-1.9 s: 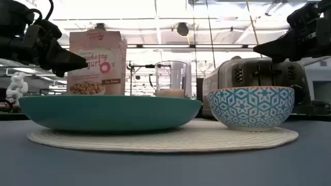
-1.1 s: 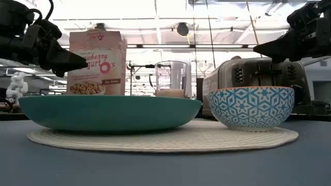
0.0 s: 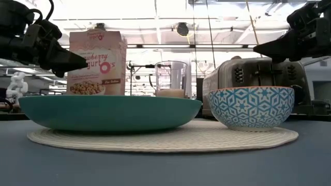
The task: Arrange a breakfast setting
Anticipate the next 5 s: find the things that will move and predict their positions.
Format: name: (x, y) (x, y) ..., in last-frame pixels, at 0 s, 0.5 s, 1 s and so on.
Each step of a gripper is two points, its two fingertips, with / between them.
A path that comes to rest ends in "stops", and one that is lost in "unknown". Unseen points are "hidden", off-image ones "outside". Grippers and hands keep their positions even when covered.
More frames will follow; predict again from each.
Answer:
robot's left gripper: (88, 65)/(86, 61) (88, 65)/(86, 61) (88, 65)/(86, 61) (90, 68)/(84, 58) (90, 67)/(84, 55) (82, 38)/(75, 20) (76, 1)/outside (86, 0)/outside (94, 33)/(95, 33) (95, 49)/(96, 47) (90, 52)/(91, 50)

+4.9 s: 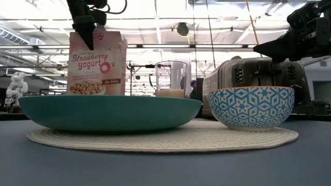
pink cereal box: (96, 74) (96, 74) (95, 73) (94, 71) (103, 50) (121, 25) (128, 20) (134, 19) (138, 11) (141, 7) (142, 6)
robot's left gripper: (90, 52)/(91, 50) (90, 51)/(91, 50) (91, 51)/(91, 51) (91, 50)/(91, 50) (97, 26)/(97, 26) outside outside outside outside outside outside
robot's right gripper: (254, 54)/(254, 54) (254, 54)/(254, 54) (254, 53)/(254, 53) (254, 42)/(252, 44) (256, 34)/(250, 42) (254, 18)/(250, 29) (250, 1)/(247, 14) outside/(222, 4) outside/(198, 8) (184, 4)/(185, 15) outside/(182, 9)

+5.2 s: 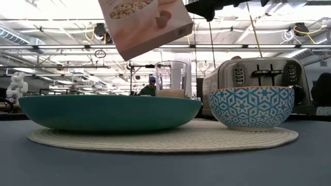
pink cereal box: (142, 6) (142, 7) (143, 7) (144, 8) (147, 6) (149, 5) (149, 6) (149, 5) (149, 4) stops
robot's right gripper: outside/(182, 8) outside/(182, 7) outside/(181, 8) outside/(177, 12) (171, 12)/(169, 21) (169, 15)/(167, 26) (166, 6)/(167, 24) (166, 9)/(167, 20) (166, 9)/(166, 18) (166, 8)/(166, 18) (167, 5)/(167, 15)

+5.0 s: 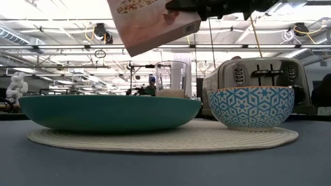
pink cereal box: (151, 2) (167, 1) (163, 0) hidden (173, 0) (175, 0) (177, 0) hidden hidden hidden hidden
robot's left gripper: outside outside outside outside (125, 5)/outside (140, 12)/(141, 1) (140, 18)/(143, 4) (130, 1)/outside outside outside outside
robot's right gripper: (167, 5)/(167, 15) outside outside outside outside outside outside outside outside outside outside

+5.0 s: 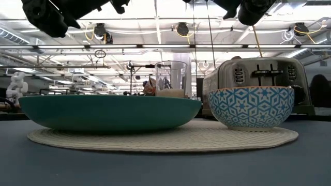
pink cereal box: hidden hidden hidden hidden (172, 0) (172, 0) (169, 0) (159, 0) (144, 0) (130, 0) (132, 4)
robot's right gripper: outside outside outside outside outside outside outside outside outside/(207, 3) outside/(206, 5) outside/(205, 8)

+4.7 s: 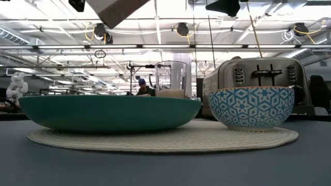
pink cereal box: (124, 0) (137, 6) (150, 12) (147, 23) (144, 25) (148, 24) (153, 22) (151, 26) (146, 28) stops
robot's left gripper: outside outside (94, 20)/(83, 2) (86, 29)/(75, 10) (85, 29)/(75, 9) (81, 23)/outside (92, 11)/outside (96, 4)/outside (94, 5)/outside (93, 1)/outside (93, 3)/outside
robot's right gripper: outside/(205, 7) outside/(205, 8) outside/(205, 9) outside/(209, 9) stops

